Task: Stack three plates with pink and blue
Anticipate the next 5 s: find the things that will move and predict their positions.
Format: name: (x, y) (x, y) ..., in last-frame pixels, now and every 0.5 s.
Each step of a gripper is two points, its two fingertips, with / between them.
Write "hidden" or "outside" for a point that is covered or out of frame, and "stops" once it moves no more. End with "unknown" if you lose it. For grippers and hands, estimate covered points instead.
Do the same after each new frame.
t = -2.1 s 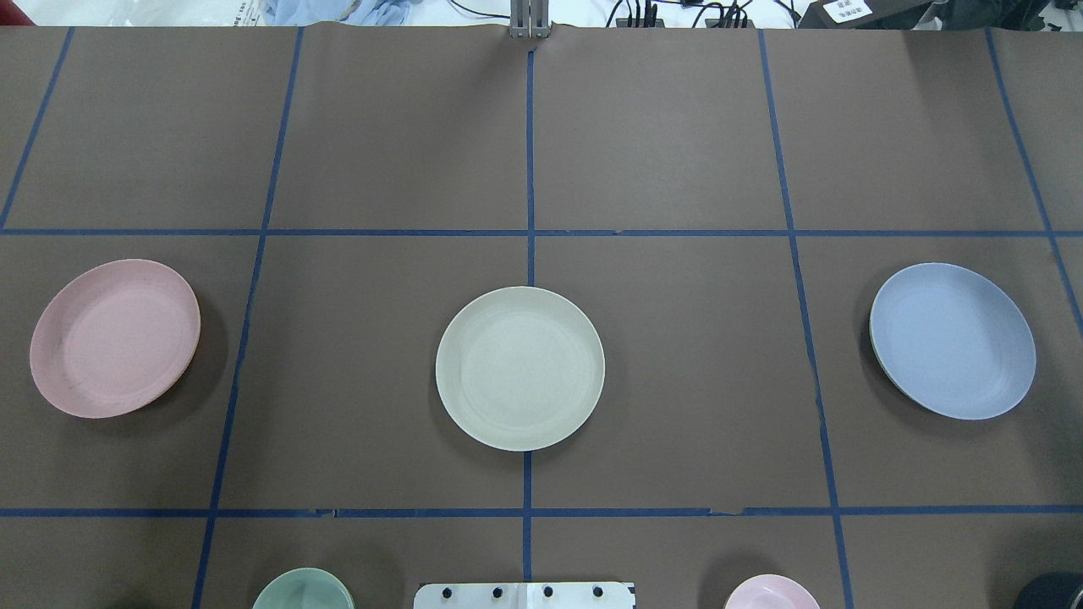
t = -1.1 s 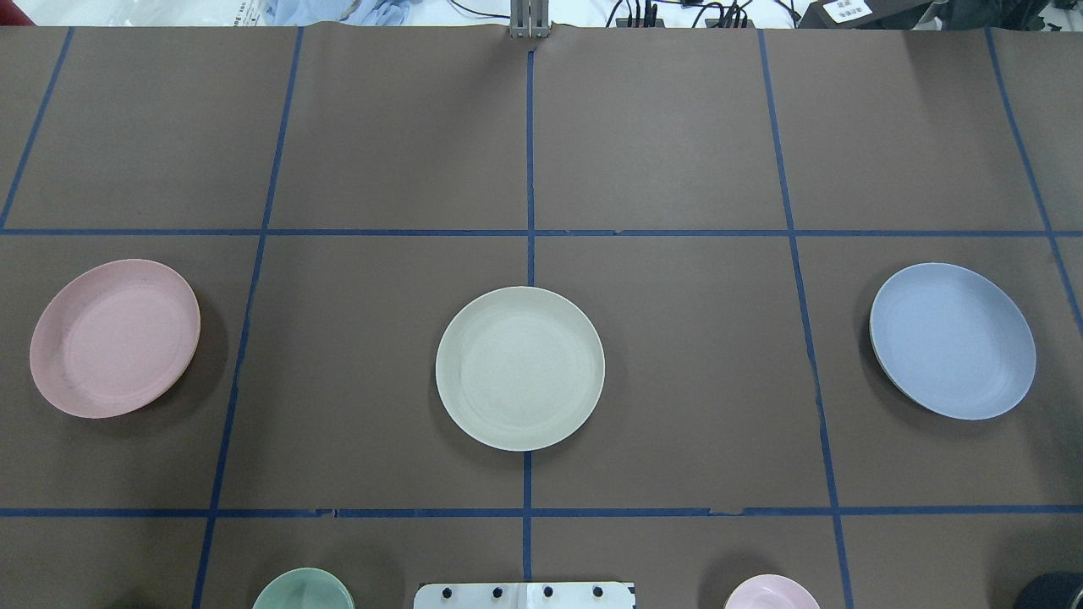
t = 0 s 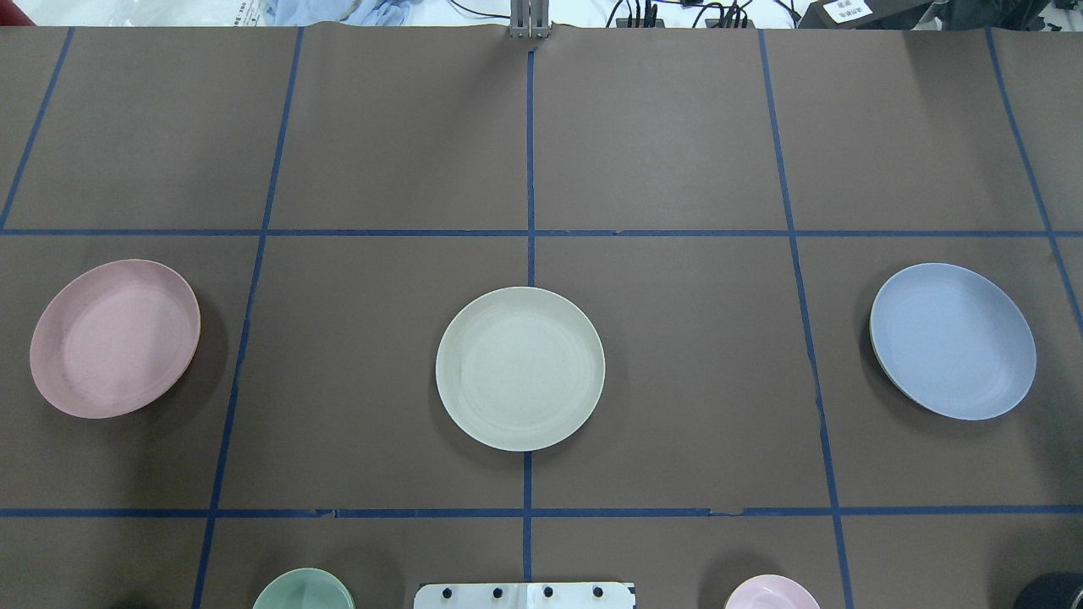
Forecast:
pink plate: (115, 338) (115, 338) (115, 338) (115, 338) (115, 338) (115, 338) (127, 331) (192, 302) (342, 279) (477, 309) (511, 356)
robot's left gripper: outside outside/(24, 317) (6, 315)/(49, 327) (22, 321)/(57, 330) (38, 316)/(65, 323) (48, 310)/(72, 317) (63, 311)/(65, 312) (114, 280)/(116, 280) (262, 273)/(265, 272) (407, 323)/(410, 322) (439, 366)/(442, 366)

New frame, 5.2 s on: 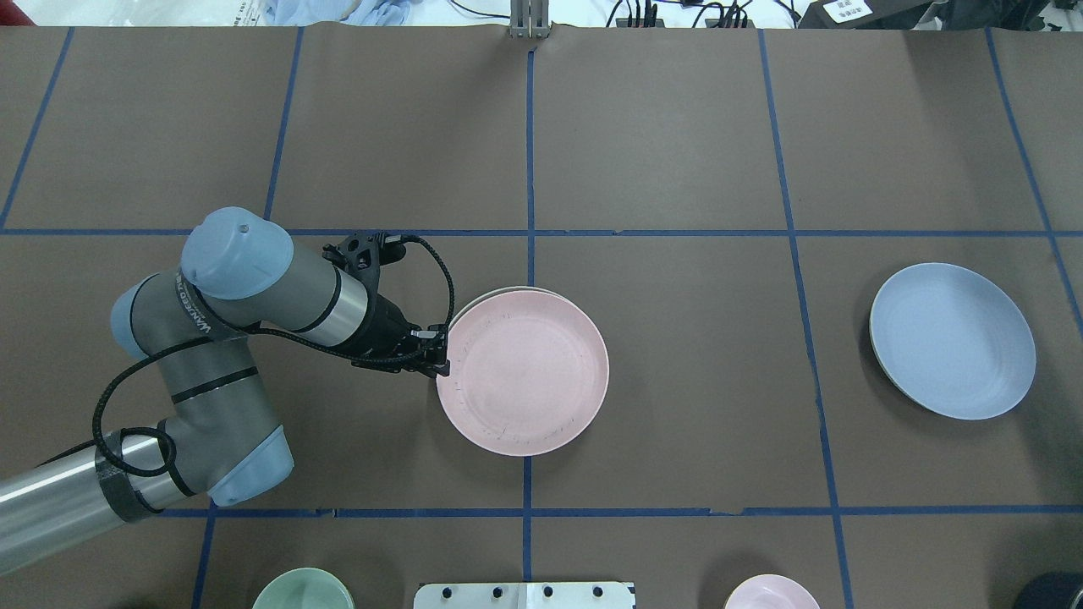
blue plate: (953, 340) (953, 340) (953, 340) (953, 340) (947, 336) (925, 330) (805, 262) (709, 285) (619, 324) (528, 364) (511, 371)
robot's left gripper: (440, 369)/(444, 369) (425, 364)/(458, 359) (410, 333)/(450, 324) (409, 328)/(449, 319) (409, 327)/(449, 319) (408, 325)/(448, 316) (364, 305)/(403, 296) (282, 277)/(319, 271) (266, 263)/(304, 257) (265, 263)/(303, 257) (257, 264)/(295, 258)
robot's right gripper: outside outside (1024, 281)/(1079, 280) (988, 309)/(1039, 306) (996, 322)/(1020, 321) (991, 316)/(996, 316) (887, 260)/(890, 261) (660, 290)/(663, 291) (590, 361)/(594, 362) (587, 373)/(591, 374) (604, 351)/(651, 367)

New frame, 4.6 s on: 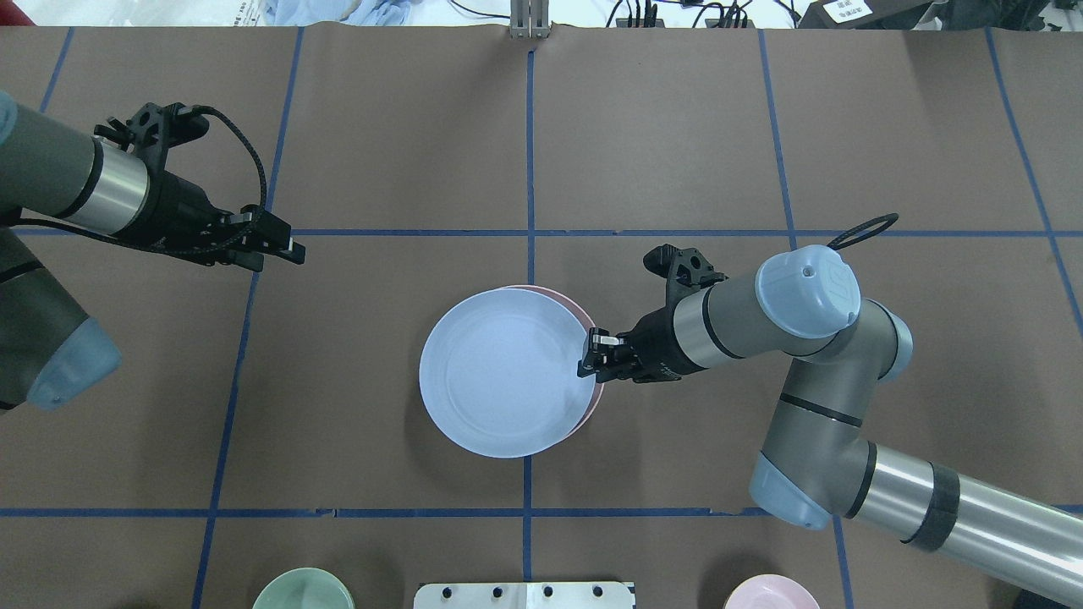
robot's left gripper: (265, 264)/(303, 257) (248, 262)/(285, 258) (128, 244)/(164, 250) outside/(15, 223) outside outside outside outside outside outside outside
robot's right gripper: (584, 372)/(598, 376) (625, 333)/(675, 353) (802, 266)/(852, 283) (967, 242)/(1023, 240) outside outside outside outside outside outside outside

